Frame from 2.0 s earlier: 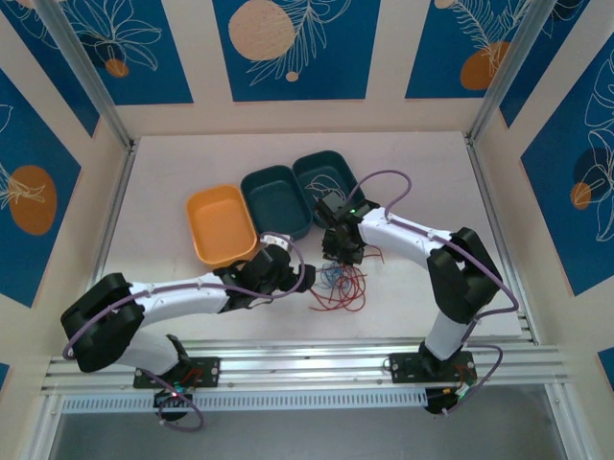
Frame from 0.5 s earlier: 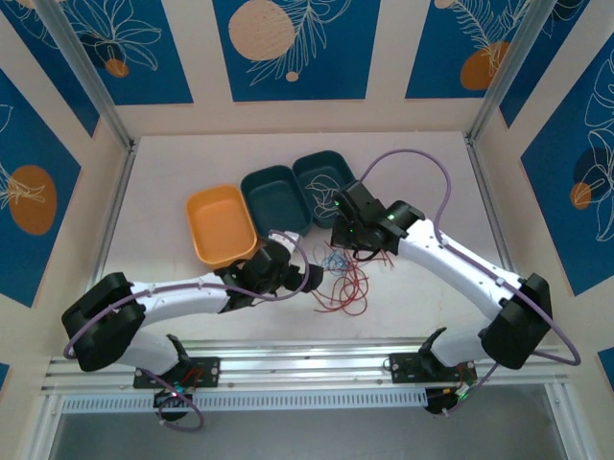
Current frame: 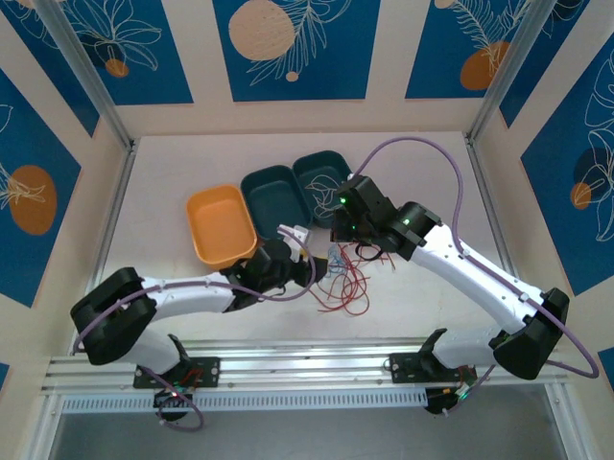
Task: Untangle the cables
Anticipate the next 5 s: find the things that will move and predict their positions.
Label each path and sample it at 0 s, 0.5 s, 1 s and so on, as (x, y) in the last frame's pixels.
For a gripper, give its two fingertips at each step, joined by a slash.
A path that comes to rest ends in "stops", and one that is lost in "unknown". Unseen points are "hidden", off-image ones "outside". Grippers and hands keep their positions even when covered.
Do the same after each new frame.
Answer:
white cable: (336, 251) (337, 240) (337, 222) (338, 205) (339, 189) (342, 174) (346, 161) (350, 147) (352, 138) (344, 150) (335, 160)
red cable: (339, 286) (338, 286) (335, 284) (333, 281) (331, 280) (330, 278) (329, 277) (329, 275) stops
red cable: (348, 287) (348, 286) (347, 283) (345, 280) (343, 277) (341, 275) stops
robot's left gripper: (309, 253)/(326, 260) (315, 259)/(323, 263) (318, 260)/(327, 264) (313, 258)/(334, 267) (310, 257)/(337, 269) (315, 248)/(341, 263) (328, 236)/(355, 250) (318, 245)/(346, 256) (308, 243)/(336, 255) (287, 245)/(317, 254) (265, 242)/(297, 250)
robot's right gripper: (341, 223)/(341, 223) (342, 210)/(342, 210) (344, 183)/(344, 183) (344, 166)/(345, 166) (342, 147)/(342, 147) (344, 137)/(344, 137) (343, 122)/(343, 122) (351, 109)/(352, 109) (362, 109)/(362, 109) (361, 125)/(361, 125) (337, 135)/(338, 135)

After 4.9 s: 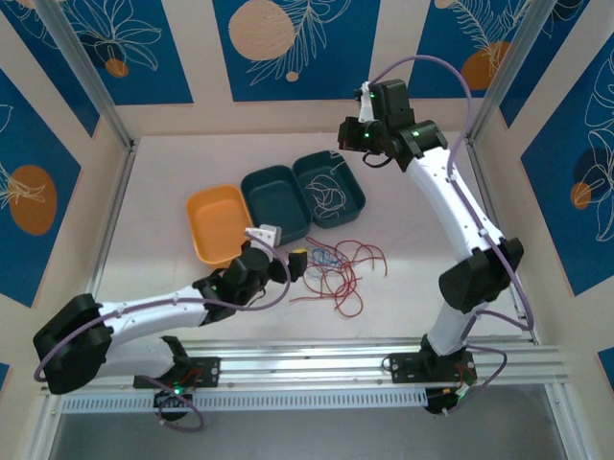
white cable: (338, 159) (323, 163) (319, 174) (325, 191) stops
red cable: (341, 277) (341, 277) (341, 277) (341, 277) (341, 277) (341, 277) (341, 277) (341, 274) (343, 265) (344, 252) (345, 237)
robot's left gripper: (269, 243)/(302, 250) (249, 243)/(283, 249) (244, 244)/(278, 249) (241, 246)/(276, 250) (245, 240)/(280, 240) (270, 250)/(302, 251) (285, 260)/(311, 260) (287, 260)/(313, 260) (287, 259)/(313, 258) (288, 256)/(313, 256) (284, 243)/(310, 245)
robot's right gripper: (343, 134)/(343, 134) (321, 134)/(321, 134) (324, 162)/(324, 162) (336, 191)/(343, 192) (347, 200)/(365, 204) (347, 244)/(363, 246) (338, 262)/(350, 263) (345, 267)/(346, 267) (350, 253)/(350, 253) (354, 237)/(355, 237) (356, 225)/(357, 225)

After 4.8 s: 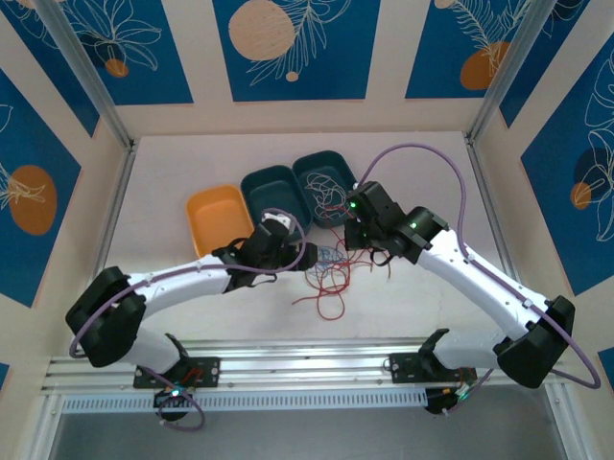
red cable: (344, 244) (347, 225) (349, 205) (331, 180) (295, 168) (276, 166) (279, 163) (300, 162) (291, 182) (285, 197) (284, 202)
robot's left gripper: (286, 250)/(312, 251) (288, 232)/(313, 237) (295, 228)/(320, 234) (289, 229)/(318, 236) (247, 227)/(280, 231) (203, 233)/(240, 232) stops
robot's right gripper: (356, 230)/(356, 230) (353, 209)/(354, 208) (356, 181)/(357, 181) (355, 154)/(356, 153) (317, 135)/(317, 134) (292, 126)/(292, 126) (303, 119)/(304, 119) (320, 131)/(320, 131) (292, 150)/(292, 150) (278, 174)/(278, 174) (288, 183)/(289, 183)

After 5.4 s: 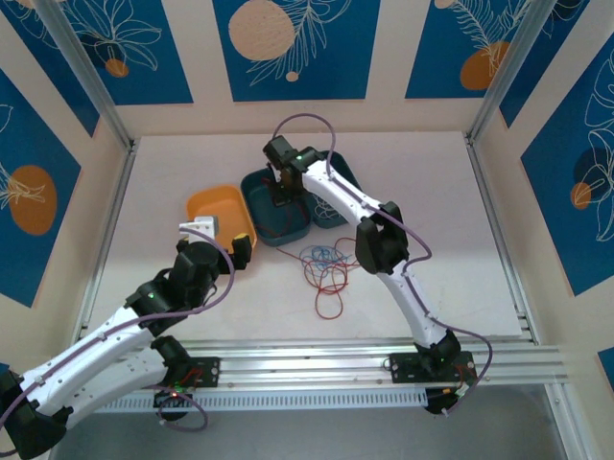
red cable: (319, 270) (319, 270) (319, 270) (319, 270) (319, 270) (319, 270) (319, 271) (326, 272) (345, 262) (349, 232) (338, 209)
robot's left gripper: (203, 236)/(241, 235) (204, 237)/(241, 236) (205, 237)/(243, 236) (212, 238)/(249, 238) (239, 240)/(273, 241) (241, 241)/(274, 241) (241, 242)/(274, 242) (246, 240)/(278, 243) (264, 237)/(293, 246) (288, 231)/(311, 252) (297, 218)/(318, 244)
robot's right gripper: (284, 200)/(284, 200) (282, 208)/(285, 207) (270, 206)/(283, 197) (307, 211)/(321, 207) (340, 274)/(352, 274) (332, 283)/(342, 283) (335, 283)/(335, 283) (348, 280)/(348, 280) (366, 250)/(367, 250) (366, 207)/(366, 207) (350, 196)/(350, 196)

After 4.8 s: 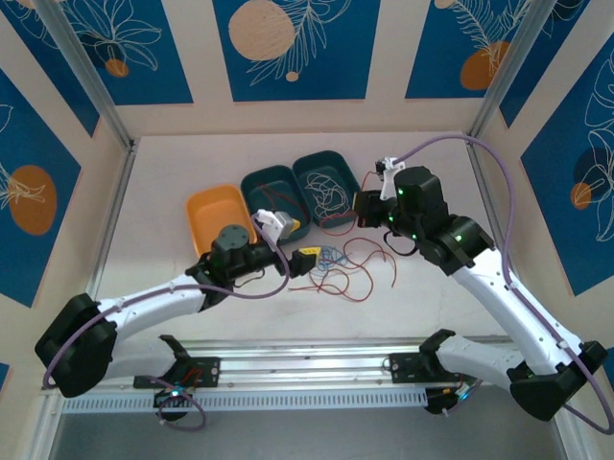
red cable: (348, 211) (321, 205) (285, 195) (277, 206) stops
robot's left gripper: (299, 225)/(318, 248) (261, 202)/(290, 225) (229, 211)/(263, 223) (223, 214)/(257, 224) (223, 216)/(257, 227) (223, 217)/(257, 227) (230, 224)/(263, 234) (249, 226)/(281, 236) (255, 226)/(286, 237) stops
robot's right gripper: (358, 197)/(359, 197) (327, 193)/(327, 193) (285, 183)/(285, 183) (278, 197)/(279, 197) (277, 212)/(283, 207) (286, 202)/(296, 195) (346, 221)/(357, 220) (374, 256)/(386, 259) (377, 253)/(393, 263) (362, 252)/(379, 259) (368, 258)/(377, 262)

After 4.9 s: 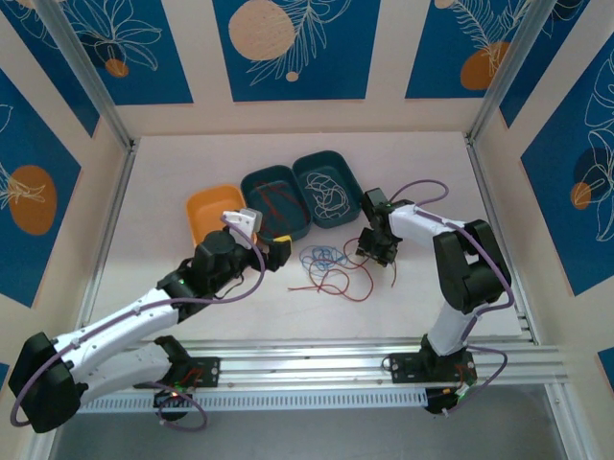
red cable: (350, 272) (355, 269) (360, 265) (354, 251) (344, 238) (317, 210) (296, 197) (283, 201) (279, 206) stops
robot's left gripper: (255, 226)/(287, 237) (253, 226)/(284, 237) (253, 227)/(285, 238) (263, 233)/(293, 246) (253, 225)/(284, 236) (228, 220)/(262, 227) (224, 224)/(258, 230) stops
robot's right gripper: (365, 257)/(376, 262) (376, 260)/(376, 260) (382, 240)/(382, 241) (378, 218)/(378, 218) (369, 193)/(369, 193) (330, 160)/(331, 160) (304, 139)/(304, 139) (286, 158)/(287, 158) (276, 181)/(276, 180) (269, 191)/(269, 191) (257, 195)/(262, 192)

